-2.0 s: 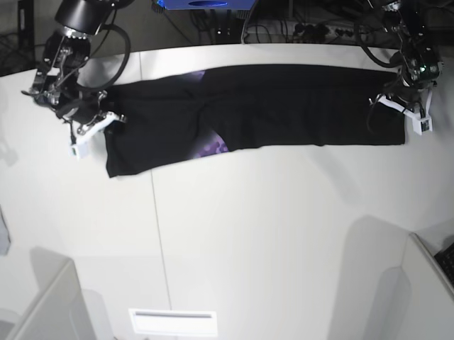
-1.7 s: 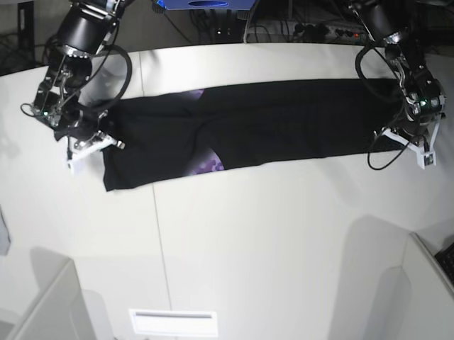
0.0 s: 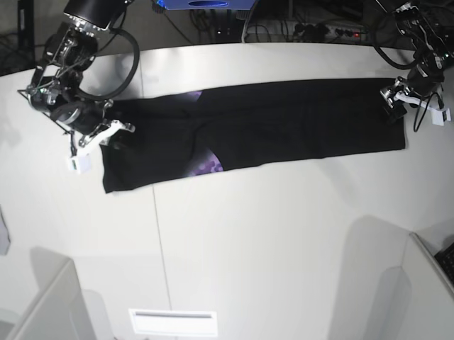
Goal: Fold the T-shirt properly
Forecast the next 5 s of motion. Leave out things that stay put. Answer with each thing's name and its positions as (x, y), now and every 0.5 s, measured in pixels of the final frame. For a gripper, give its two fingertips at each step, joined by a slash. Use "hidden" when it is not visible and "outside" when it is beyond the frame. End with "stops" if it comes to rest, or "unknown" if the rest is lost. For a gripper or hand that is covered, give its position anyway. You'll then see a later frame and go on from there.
black T-shirt with purple and orange print: (244, 130) (245, 129) (266, 127) (250, 128) (233, 130) (224, 131) stops
robot's left gripper: (410, 108)/(384, 122) (397, 111)/(395, 112) (423, 119)/(421, 120) (379, 122)/(377, 122) (315, 131)/(313, 131) (277, 132)/(274, 132) (272, 135)/(270, 135) (263, 129)/(260, 128) (264, 137)/(262, 137) stops

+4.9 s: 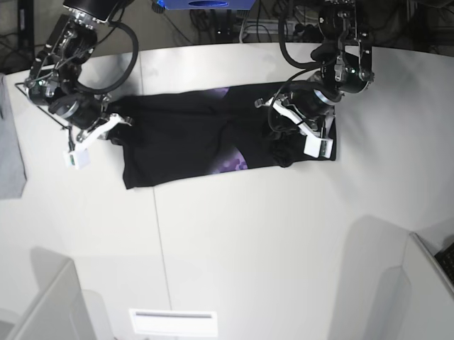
black T-shirt with purple and orange print: (221, 131) (221, 131) (221, 131) (221, 131) (221, 131) (221, 131) (221, 131) (221, 131) (221, 133) (230, 134) (244, 134)
robot's left gripper: (266, 138)/(264, 138) (266, 145)/(264, 145) (265, 142)/(263, 141) (275, 138)/(246, 136) (313, 138)/(313, 138) (400, 98)/(400, 98) (372, 98)/(372, 98) (352, 118)/(352, 118) (327, 126)/(327, 126) (322, 136)/(322, 136) (325, 128)/(325, 128)
robot's right gripper: (125, 148)/(125, 148) (125, 149)/(125, 149) (125, 148)/(125, 148) (125, 148)/(125, 148) (134, 149)/(120, 146) (137, 167)/(118, 158) (163, 152)/(143, 148) (152, 148)/(150, 147) (150, 157)/(147, 156) (170, 166)/(166, 166) (215, 158)/(212, 159)

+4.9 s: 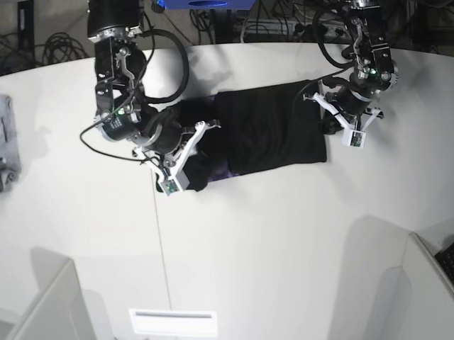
black T-shirt with purple and orange print: (241, 134) (257, 132) (267, 131) (270, 130) (270, 129) (270, 128) (270, 127) (270, 126) (272, 122) (273, 120) (274, 119)
robot's left gripper: (323, 132)/(323, 132) (328, 123)/(328, 123) (328, 123)/(328, 123) (331, 115)/(330, 115) (358, 105)/(358, 105) (358, 105)/(358, 105) (368, 104)/(367, 104) (392, 97)/(392, 97) (392, 96)/(392, 96) (384, 95)/(384, 95) (362, 113)/(347, 111)
robot's right gripper: (207, 161)/(204, 162) (239, 156)/(235, 157) (259, 148)/(256, 150) (265, 144)/(262, 146) (268, 156)/(264, 157) (275, 145)/(271, 146) (284, 135)/(260, 142) (306, 129)/(282, 139) (322, 127)/(297, 140) (293, 144)/(287, 147) (240, 146)/(240, 146)

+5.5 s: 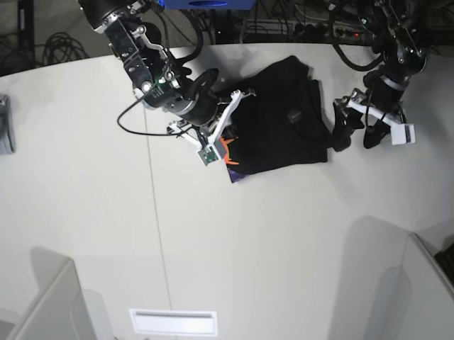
black T-shirt with purple and orange print: (274, 119) (274, 119) (273, 122) (273, 130) (274, 135) (274, 135) (274, 135) (273, 133) (271, 130) (266, 128) (254, 128)
robot's left gripper: (363, 149)/(338, 152) (336, 151)/(325, 152) (329, 163)/(329, 163) (328, 191)/(327, 191) (328, 180)/(327, 181) (360, 180)/(340, 194) (326, 135)/(308, 152) (308, 134)/(291, 144) (312, 131)/(308, 133) (294, 137)/(289, 136) (277, 149)/(272, 146)
robot's right gripper: (239, 138)/(239, 138) (238, 135)/(238, 135) (238, 135)/(238, 135) (238, 136)/(238, 136) (238, 137)/(238, 137) (238, 137)/(238, 137) (239, 139)/(239, 140) (239, 139)/(239, 139) (208, 152)/(208, 152) (164, 146)/(164, 146) (137, 135)/(137, 135)

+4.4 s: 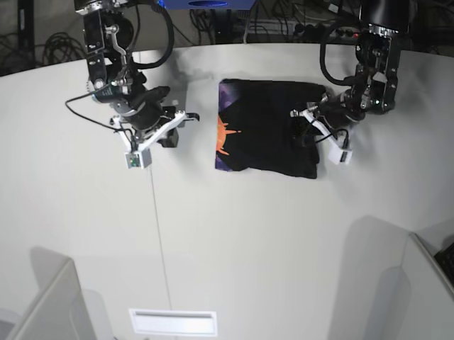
black T-shirt with purple and orange print: (269, 127) (256, 128) (247, 127) (241, 124) (236, 122) (231, 119) (230, 122) (231, 125) stops
robot's left gripper: (298, 135)/(293, 134) (280, 147)/(275, 144) (265, 153)/(261, 147) (251, 162)/(250, 156) (223, 152)/(223, 146) (224, 154)/(223, 148) (226, 189)/(225, 149) (225, 246)/(215, 196) (281, 180)/(281, 180) (329, 149)/(328, 149) (327, 74)/(327, 74)
robot's right gripper: (171, 150)/(171, 150) (142, 138)/(142, 138) (131, 124)/(131, 124) (131, 120)/(131, 120) (126, 117)/(126, 117) (127, 114)/(126, 114) (129, 107)/(128, 107) (128, 107)/(128, 107) (125, 114)/(125, 114) (109, 96)/(109, 96) (112, 51)/(112, 51)

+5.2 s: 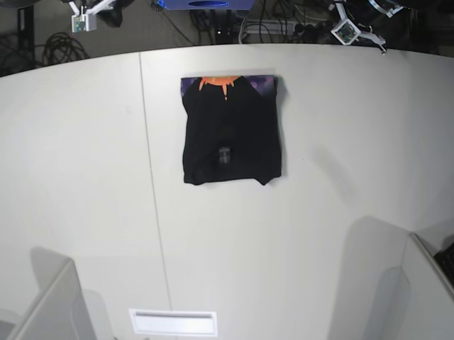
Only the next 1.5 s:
robot's left gripper: (318, 41)/(318, 41) outside outside (271, 18)/(271, 18)
robot's right gripper: (115, 30)/(115, 30) outside outside outside

